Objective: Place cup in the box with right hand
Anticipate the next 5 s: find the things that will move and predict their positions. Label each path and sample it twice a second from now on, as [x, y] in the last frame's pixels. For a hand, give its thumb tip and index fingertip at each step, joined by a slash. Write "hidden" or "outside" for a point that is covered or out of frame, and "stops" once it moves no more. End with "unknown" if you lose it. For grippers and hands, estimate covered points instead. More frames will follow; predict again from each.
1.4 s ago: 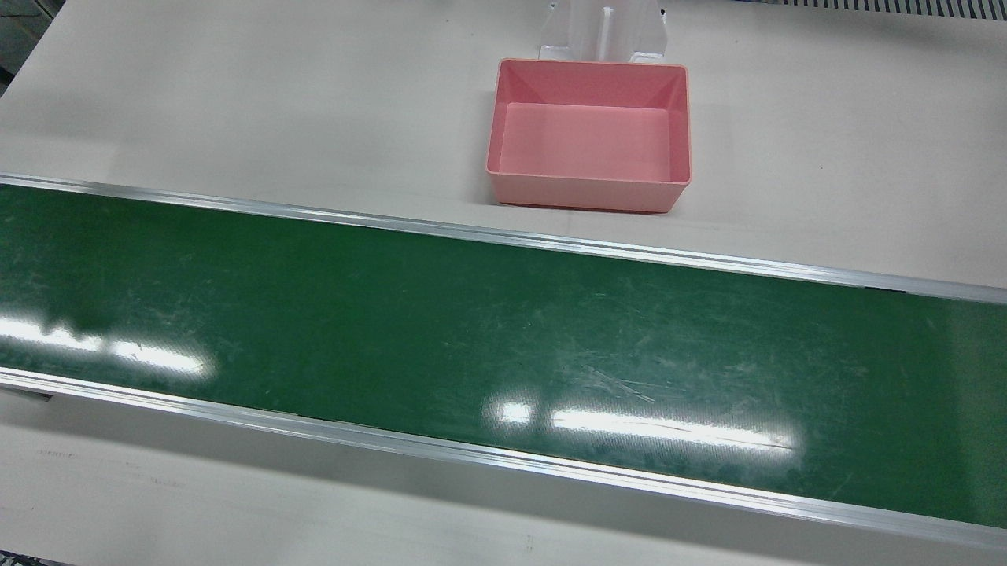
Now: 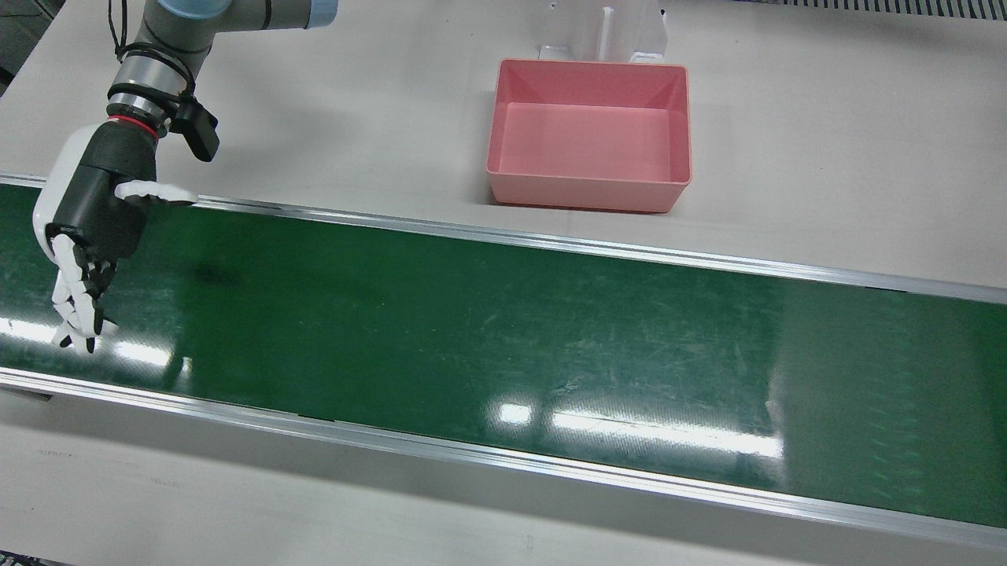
blue plastic cup: hidden hidden hidden [997, 405] [928, 390] [870, 380] [806, 371] [720, 359] [644, 348] [592, 340] [541, 332]
white and black robot hand: [197, 198]/[91, 347] [200, 198]/[97, 346] [204, 197]/[102, 345] [208, 196]/[107, 344] [208, 195]/[106, 344] [208, 197]/[106, 348] [236, 207]/[139, 354] [296, 223]/[206, 358] [337, 236]/[253, 359] [337, 241]/[257, 356] [336, 245]/[260, 355]

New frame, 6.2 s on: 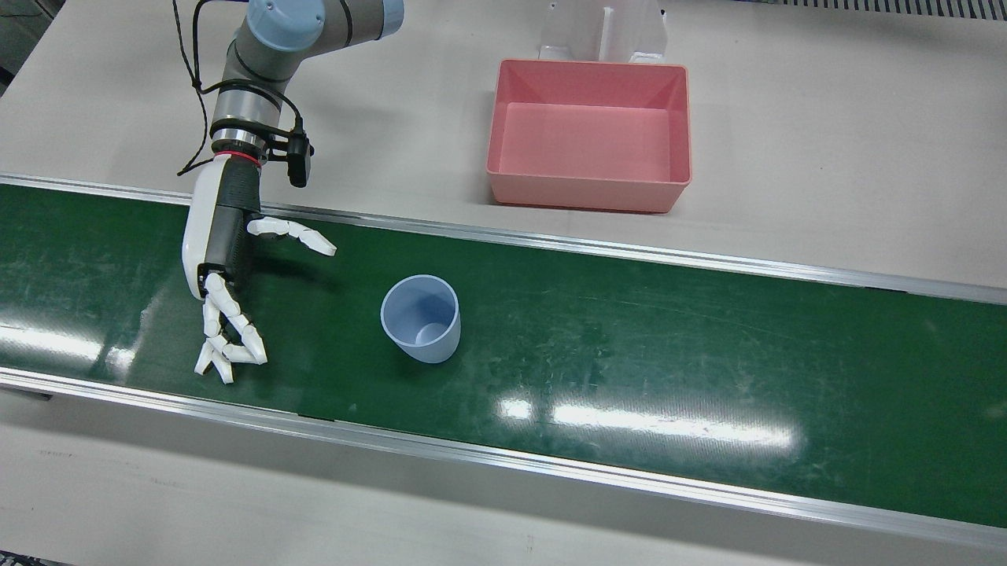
blue plastic cup: [422, 318] [331, 305] [262, 296] [240, 292] [263, 232] [355, 113] [443, 96] [532, 78] [579, 99] [594, 149] [601, 167]
white and black robot hand: [334, 252]/[264, 360] [330, 260]/[258, 366] [319, 268]/[251, 366] [294, 275]/[245, 354] [314, 222]/[285, 295] [399, 100]/[390, 186] [468, 73]/[476, 166] [538, 46]/[562, 146] [540, 28]/[574, 132] [490, 17]/[529, 124] [331, 42]/[340, 181]

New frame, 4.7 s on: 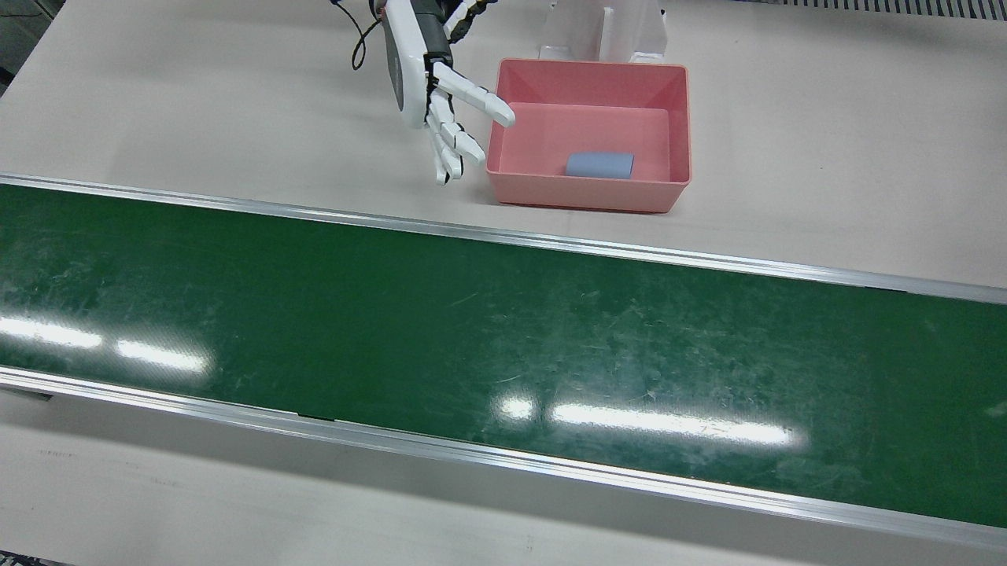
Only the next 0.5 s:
white and black robot hand: [472, 13]/[513, 121] [251, 58]/[242, 215]

